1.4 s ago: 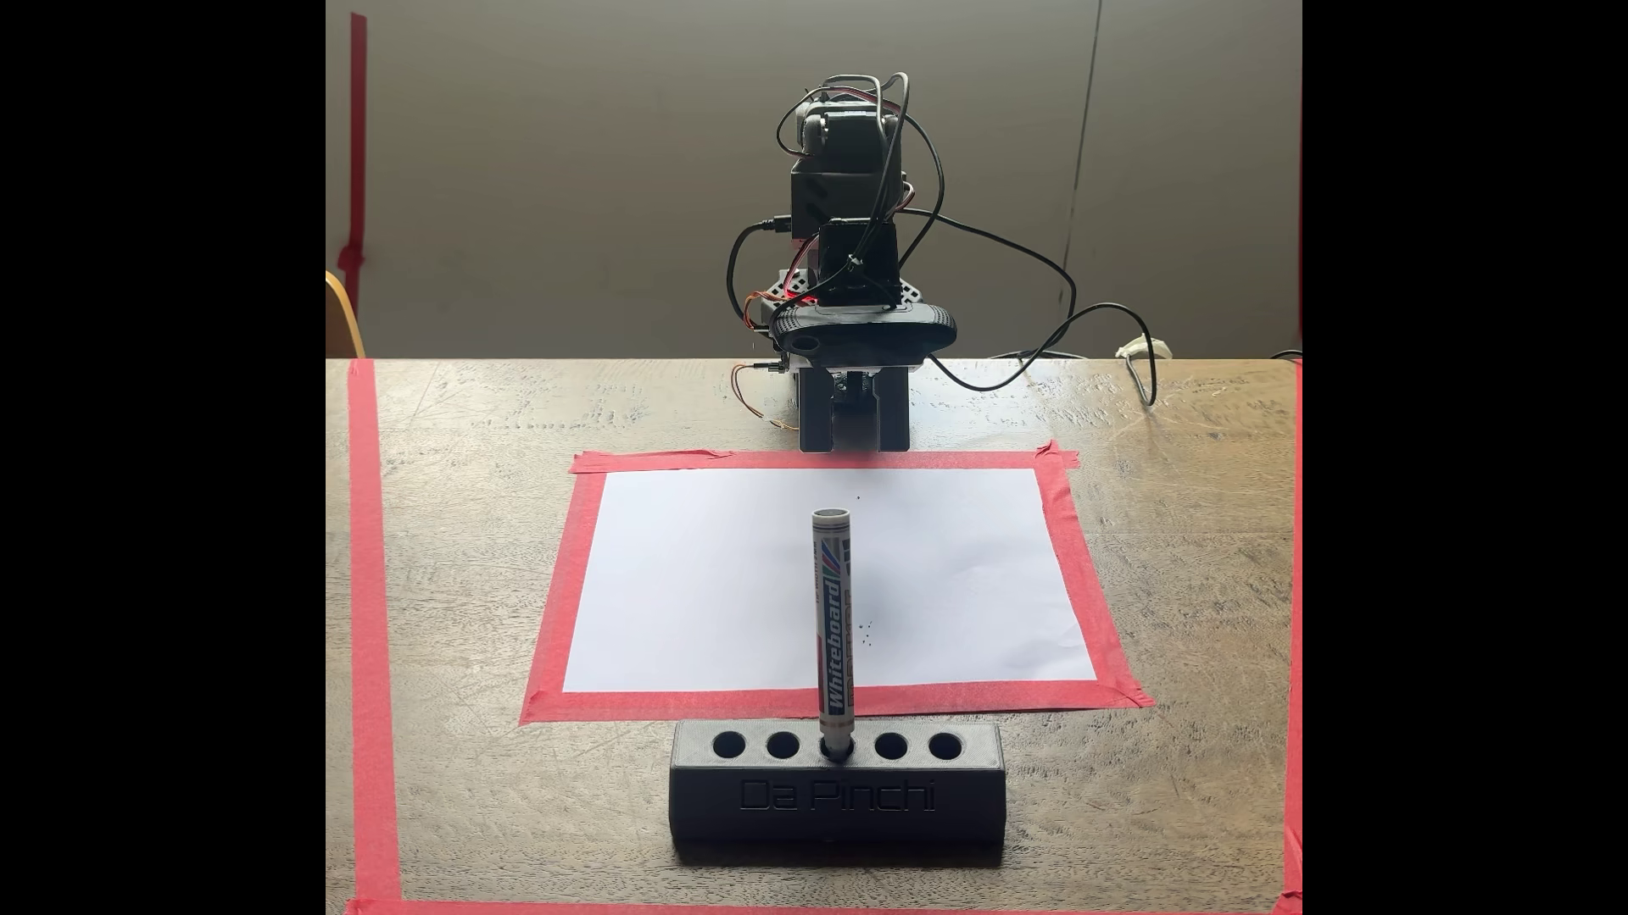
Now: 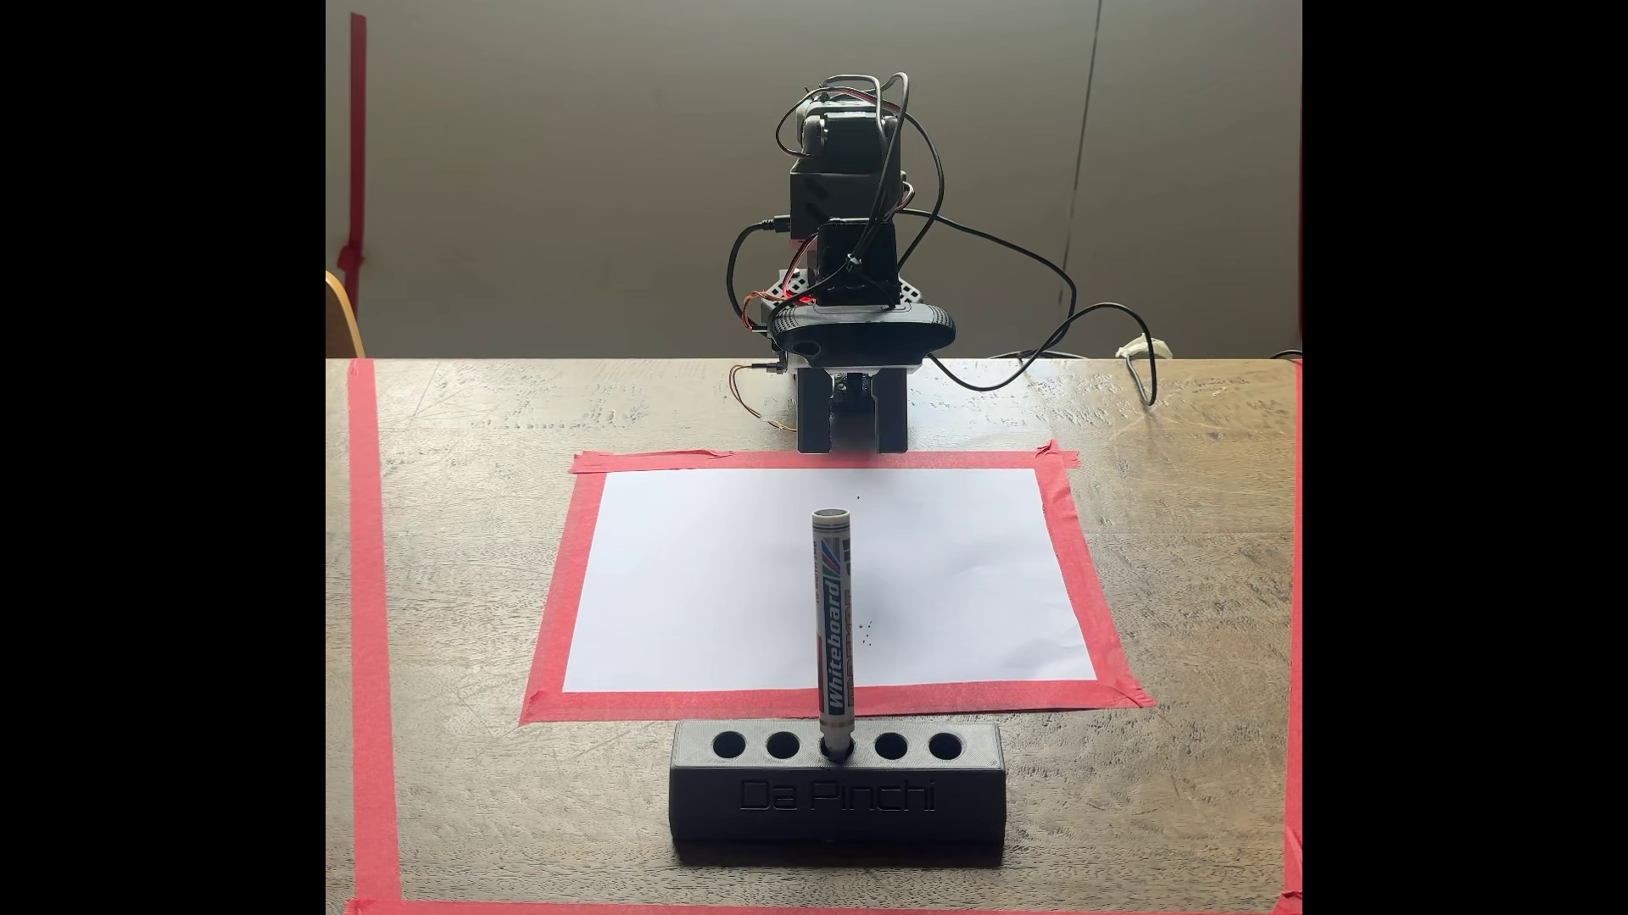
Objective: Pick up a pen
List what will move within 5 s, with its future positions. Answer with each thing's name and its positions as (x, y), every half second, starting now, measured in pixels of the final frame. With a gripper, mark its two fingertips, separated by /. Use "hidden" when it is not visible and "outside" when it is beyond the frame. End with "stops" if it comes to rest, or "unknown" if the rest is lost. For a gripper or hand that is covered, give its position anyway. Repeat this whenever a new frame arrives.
robot gripper: (817, 450)/(893, 450) (802, 397)/(890, 397) (791, 384)/(888, 386) (785, 437)/(887, 442) (784, 501)/(886, 504) (783, 529)/(883, 532) (781, 534)/(880, 537) (779, 539)/(876, 542) stops

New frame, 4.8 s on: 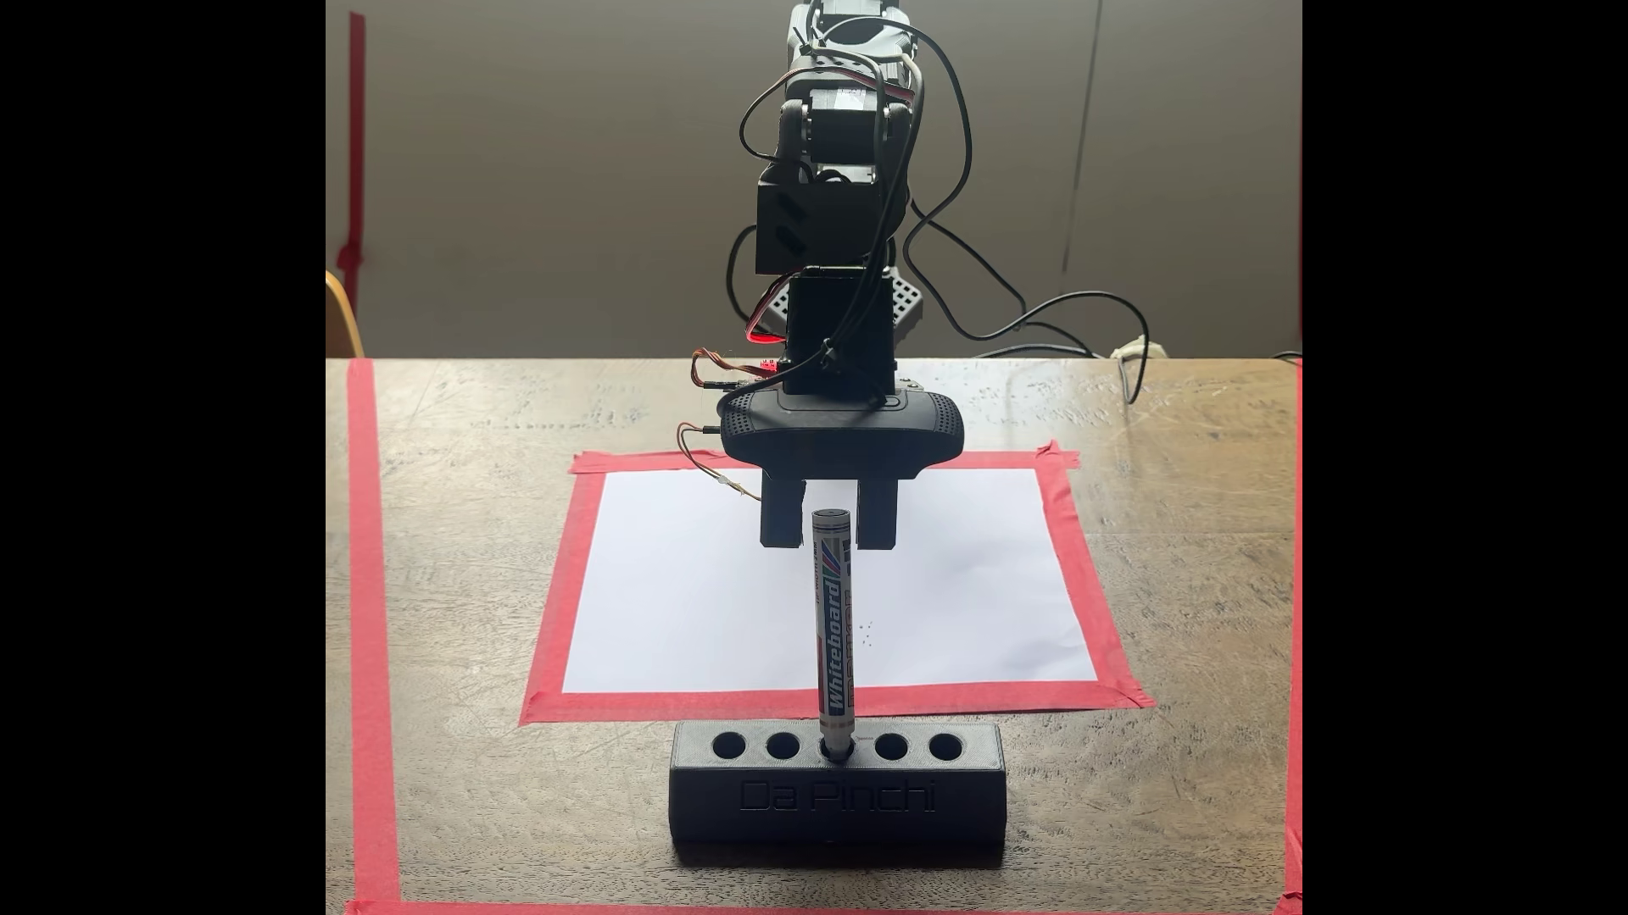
whiteboard marker: (834, 656) (833, 656) (832, 656) (832, 656) (833, 656) (834, 656) (836, 656) (837, 656) (837, 656) (832, 649) (803, 583)
robot gripper: (784, 544)/(875, 546) (784, 549)/(871, 552) (784, 555)/(868, 557) (784, 558)/(865, 561) (785, 555)/(866, 558) (786, 552)/(867, 554) (794, 552)/(869, 553) (801, 552)/(870, 552) (801, 552)/(870, 552) (796, 543)/(865, 545) (769, 496)/(838, 499)

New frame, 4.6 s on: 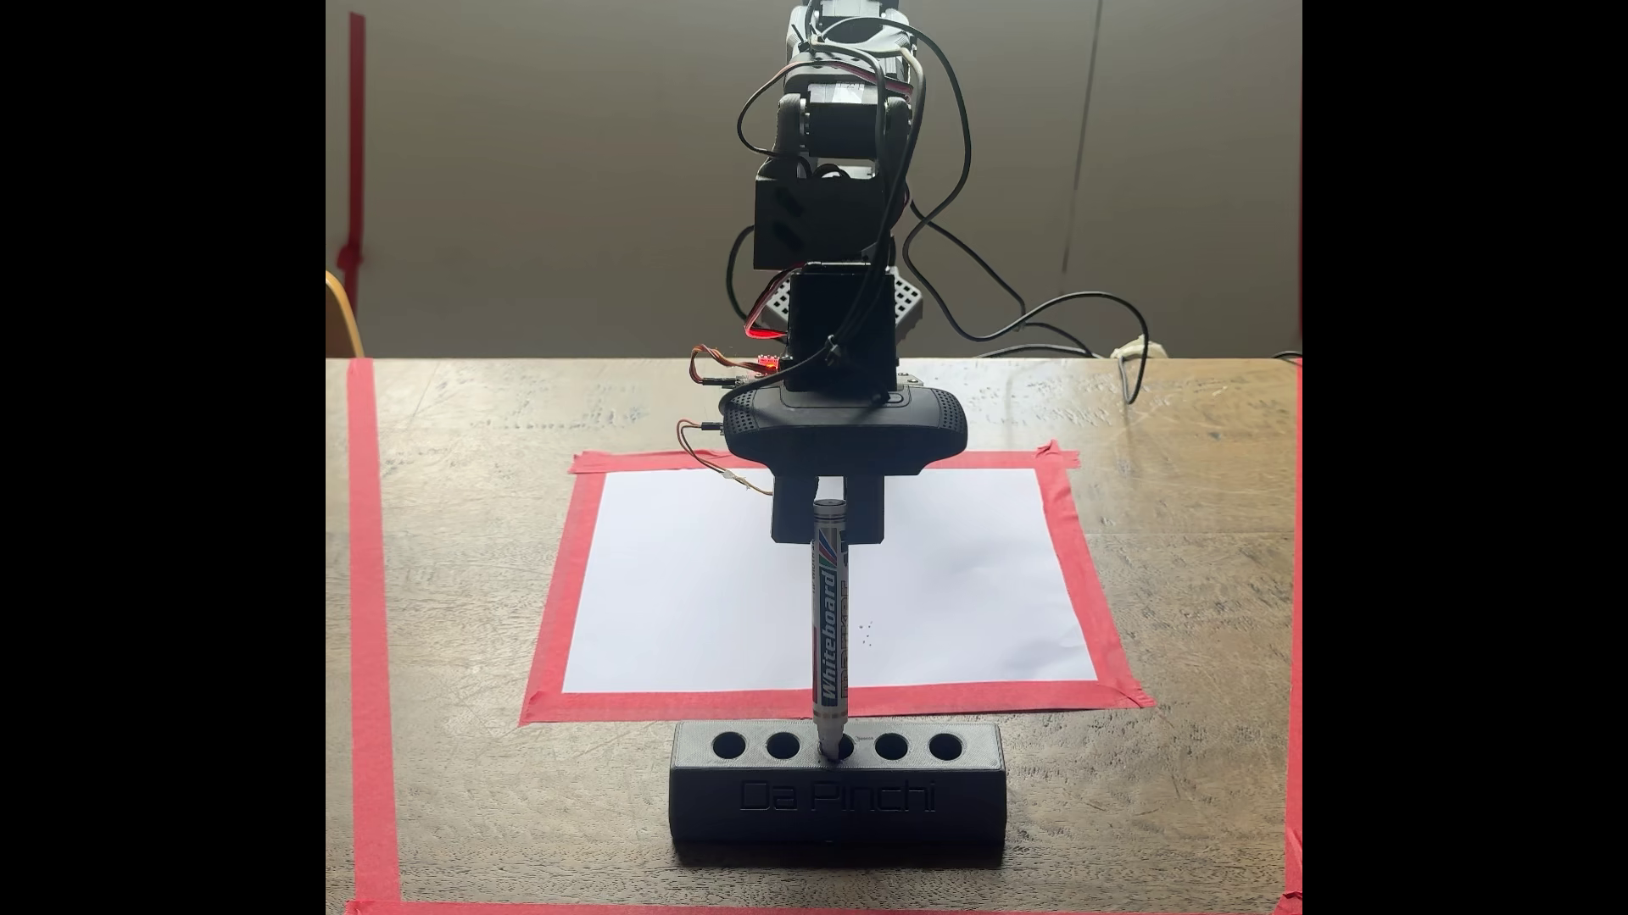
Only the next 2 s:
whiteboard marker: (829, 646) (796, 567) (801, 422) (810, 424) (818, 426)
robot gripper: (794, 539)/(862, 541) (763, 485)/(832, 488) (773, 333)/(839, 336) (781, 341)/(845, 344) (788, 350)/(850, 352)

